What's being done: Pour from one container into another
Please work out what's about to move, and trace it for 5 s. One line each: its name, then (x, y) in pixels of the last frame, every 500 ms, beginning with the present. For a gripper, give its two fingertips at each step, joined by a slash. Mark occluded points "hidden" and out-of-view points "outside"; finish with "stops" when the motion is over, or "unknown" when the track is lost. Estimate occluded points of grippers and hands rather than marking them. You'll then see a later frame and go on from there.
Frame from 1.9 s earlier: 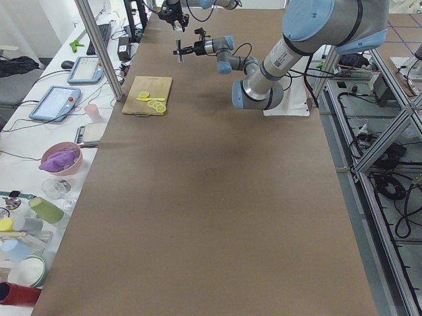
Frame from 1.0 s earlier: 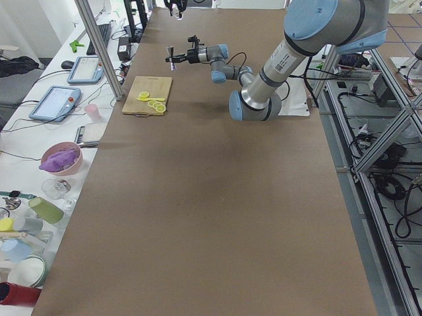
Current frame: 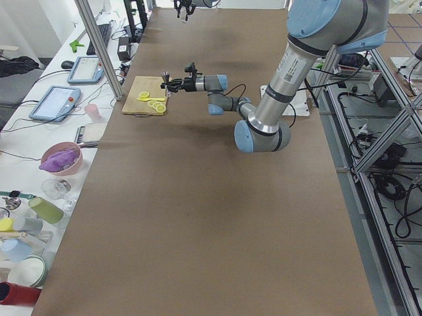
steel jigger: (167, 84) (177, 102) (188, 120) (198, 137) (207, 153) (207, 158) (201, 157) (194, 155) (192, 157) (191, 159) (192, 162)
small clear glass cup: (183, 16) (186, 21) (188, 25) (190, 29) (191, 30) (192, 33) (191, 37) (191, 41) (191, 45) (190, 47) (189, 49)
robot's left gripper: (161, 87)/(162, 86) (170, 103)/(171, 101) (181, 122)/(183, 119) (192, 143)/(193, 140) (203, 159)/(204, 155) (203, 165)/(204, 161) (197, 163)/(197, 160) (188, 159)/(189, 156) (186, 160)/(186, 156) (185, 164)/(185, 158) (185, 165)/(185, 160)
robot's right gripper: (186, 22)/(179, 20) (189, 26)/(183, 23) (190, 31)/(184, 28) (191, 34)/(185, 31) (192, 35)/(187, 32) (192, 37)/(187, 35) (192, 41)/(187, 39) (192, 45)/(187, 42) (192, 48)/(187, 46) (192, 51)/(187, 49) (191, 52)/(185, 50)

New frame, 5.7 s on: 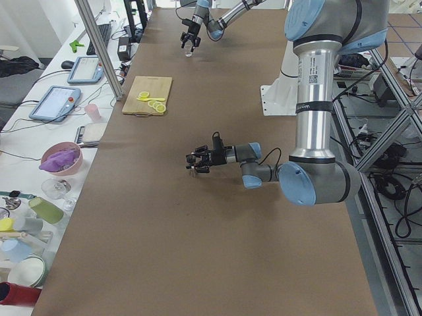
robot's left gripper: (186, 166)/(186, 158) (188, 168)/(188, 153) (188, 165)/(189, 150) (191, 158)/(192, 142) (185, 142)/(189, 128) (167, 124)/(176, 114) (156, 118)/(166, 109) (154, 121)/(166, 111) (143, 138)/(156, 124) (152, 175)/(162, 156) (189, 220)/(194, 195)
robot's right gripper: (191, 53)/(183, 50) (189, 47)/(180, 43) (185, 36)/(176, 33) (186, 26)/(178, 23) (190, 18)/(183, 14) (191, 15)/(188, 11) (193, 15)/(191, 10) (197, 15)/(196, 10) (199, 12)/(197, 7) (201, 12)/(199, 7) (203, 12)/(203, 7)

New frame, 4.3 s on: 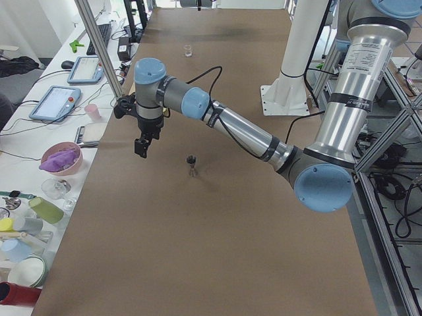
robot's left gripper: (144, 157)/(156, 140) (172, 200)/(178, 177) (203, 235)/(206, 209) (202, 236)/(205, 209) (198, 233)/(202, 207) stops

